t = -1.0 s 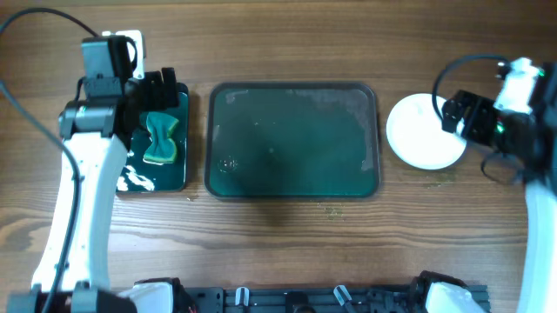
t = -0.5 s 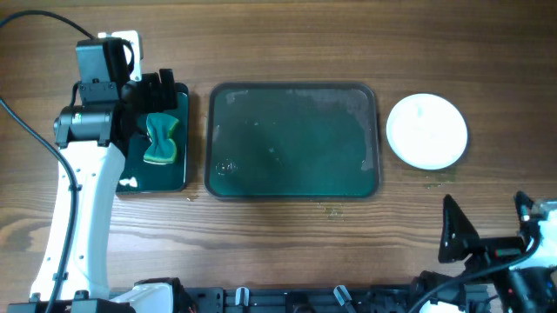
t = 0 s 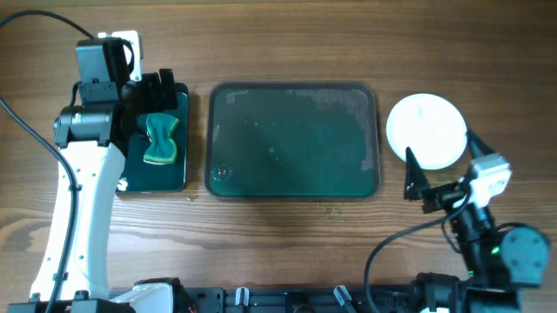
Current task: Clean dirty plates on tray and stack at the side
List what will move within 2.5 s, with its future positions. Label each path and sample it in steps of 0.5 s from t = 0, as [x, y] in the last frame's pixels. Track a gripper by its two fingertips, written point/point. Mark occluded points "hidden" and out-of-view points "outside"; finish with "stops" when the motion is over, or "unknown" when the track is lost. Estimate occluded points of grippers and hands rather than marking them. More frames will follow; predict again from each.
robot's left gripper: [116, 84]/[166, 81] [116, 84]/[166, 81] [115, 83]/[165, 81] [109, 109]/[164, 107] [142, 167]/[187, 164] [142, 168]/[187, 165]
robot's right gripper: [410, 148]/[466, 132] [391, 165]/[437, 156] stops

